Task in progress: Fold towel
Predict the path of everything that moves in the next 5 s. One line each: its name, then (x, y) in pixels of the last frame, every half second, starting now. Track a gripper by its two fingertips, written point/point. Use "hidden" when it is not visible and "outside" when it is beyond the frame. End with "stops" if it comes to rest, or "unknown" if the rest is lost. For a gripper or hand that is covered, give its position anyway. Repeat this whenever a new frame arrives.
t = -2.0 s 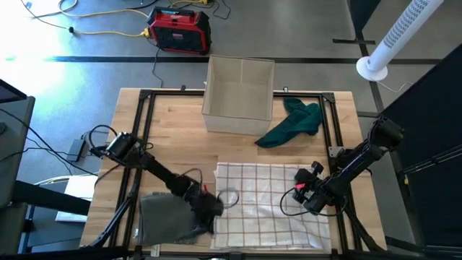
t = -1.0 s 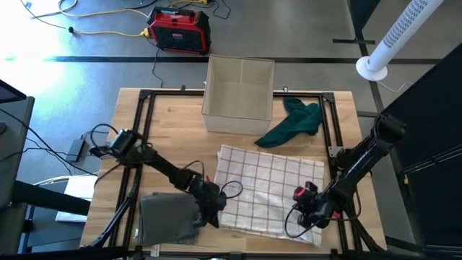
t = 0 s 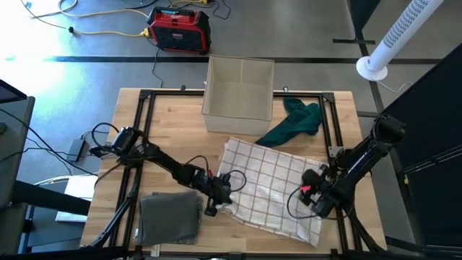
robot's left gripper: (231, 203)/(231, 203) (223, 205)/(223, 205) (217, 208)/(217, 208) (216, 209)/(216, 209) (228, 192)/(228, 192) (224, 195)/(224, 195) (227, 208)/(227, 208) (245, 212)/(245, 212) (248, 232)/(248, 232) (243, 236)/(243, 236) (254, 219)/(254, 219)
robot's right gripper: (303, 181)/(303, 181) (296, 187)/(296, 187) (298, 181)/(298, 181) (300, 181)/(300, 181) (295, 219)/(295, 219) (304, 235)/(304, 235) (309, 241)/(309, 241) (313, 230)/(313, 230) (315, 225)/(315, 225) stops

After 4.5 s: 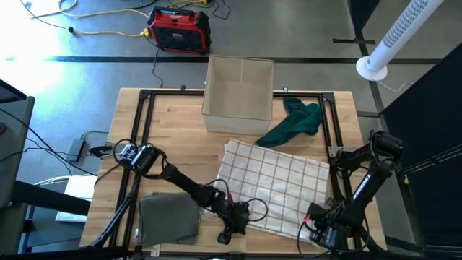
robot's left gripper: (243, 236)/(243, 236) (254, 219)/(254, 219) (248, 224)/(248, 224) (244, 216)/(244, 216) (231, 187)/(231, 187) (222, 165)/(222, 165) (214, 169)/(214, 169) (210, 171)/(210, 171) (210, 172)/(210, 172) (211, 173)/(211, 173) (220, 164)/(220, 164)
robot's right gripper: (317, 223)/(317, 223) (316, 223)/(316, 223) (318, 218)/(318, 218) (316, 218)/(316, 218) (306, 190)/(306, 190) (319, 173)/(319, 173) (316, 171)/(317, 167) (315, 167)/(317, 159) (318, 167)/(321, 159) (317, 167)/(318, 164) (310, 171)/(310, 171)

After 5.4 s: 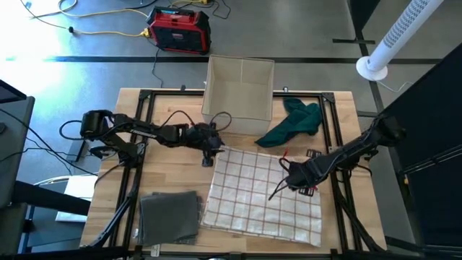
white checkered towel: (263, 196) (263, 196) (262, 195) (261, 195) (260, 203) (260, 212) (261, 215) (263, 216) (265, 217) (265, 216) (267, 193)
robot's left gripper: (225, 147)/(225, 152) (225, 145)/(226, 152) (224, 147)/(224, 150) (221, 145)/(221, 145) (216, 167)/(216, 167) (215, 203)/(215, 204) (212, 208)/(212, 208) (211, 207)/(209, 213) (221, 206)/(219, 212) (217, 200)/(217, 201) (218, 180)/(218, 180)
robot's right gripper: (308, 173)/(308, 173) (307, 172)/(307, 172) (307, 172)/(307, 172) (315, 168)/(315, 168) (320, 193)/(320, 193) (320, 225)/(320, 225) (323, 234)/(323, 234) (326, 242)/(326, 236) (322, 244)/(322, 238) (300, 211)/(300, 211) (306, 177)/(306, 177)

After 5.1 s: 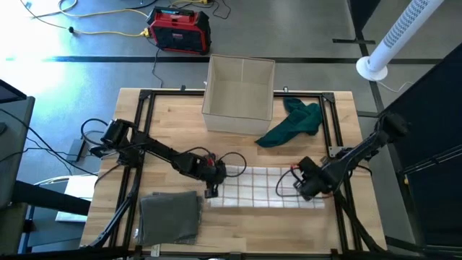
white checkered towel: (268, 187) (264, 186) (264, 186) (264, 186) (264, 186) (253, 185) (245, 183) stops
robot's left gripper: (218, 179)/(218, 179) (216, 166)/(216, 166) (203, 183)/(203, 183) (203, 184)/(203, 184) (211, 182)/(211, 182) (221, 182)/(221, 182) (222, 183)/(222, 183) (221, 183)/(221, 183) (215, 181)/(215, 181) (224, 184)/(224, 184) (223, 186)/(223, 186)
robot's right gripper: (306, 175)/(306, 175) (314, 175)/(314, 175) (316, 184)/(321, 183) (312, 188)/(319, 188) (310, 185)/(311, 185) (274, 184)/(275, 184) (233, 177)/(233, 177) (227, 177)/(234, 172) (248, 183)/(255, 178) (263, 179)/(263, 179) (258, 169)/(258, 169)

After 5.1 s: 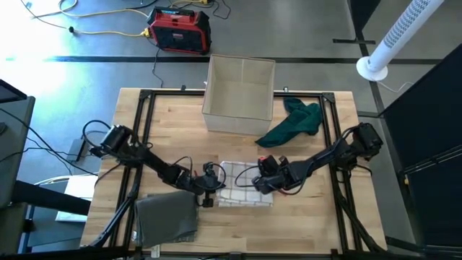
white checkered towel: (245, 184) (244, 184) (242, 185) (241, 185) (240, 186) (240, 186) (241, 187) (244, 192) (241, 199) (209, 211) (183, 220)
robot's left gripper: (223, 188)/(223, 188) (224, 180)/(224, 180) (227, 170)/(227, 170) (226, 172)/(226, 172) (217, 171)/(217, 171) (208, 178)/(211, 181) (213, 174)/(222, 179) (216, 177)/(222, 180) (227, 196)/(228, 197) (194, 204)/(196, 205) (168, 214)/(169, 215)
robot's right gripper: (260, 169)/(260, 169) (258, 177)/(258, 177) (251, 202)/(251, 202) (251, 203)/(251, 203) (266, 195)/(266, 195) (290, 182)/(290, 182) (296, 192)/(296, 192) (298, 192)/(298, 192) stops

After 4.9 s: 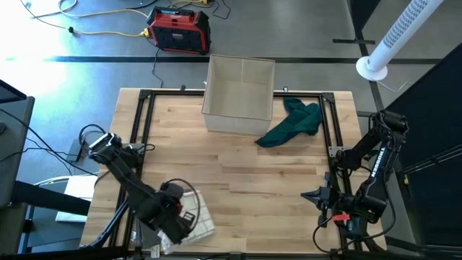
white checkered towel: (184, 220) (177, 219) (171, 217) (168, 217) (168, 217) (168, 217) (168, 218) (167, 218) (168, 219) (172, 221) (172, 221)
robot's left gripper: (171, 213)/(172, 213) (145, 206)/(147, 207) (146, 211)/(147, 212) (142, 212)/(143, 213) (137, 205)/(146, 209) (151, 192)/(158, 198) (172, 210)/(173, 214) (163, 224)/(163, 224) (179, 225)/(179, 225) (190, 229)/(190, 229) (166, 209)/(166, 209)
robot's right gripper: (301, 195)/(301, 195) (301, 195)/(301, 195) (301, 194)/(301, 194) (301, 193)/(301, 193) (301, 193)/(301, 193) (294, 192)/(294, 192) (254, 208)/(254, 208) (238, 218)/(238, 218) (241, 218)/(241, 218) (243, 221)/(243, 221) (245, 225)/(245, 225)

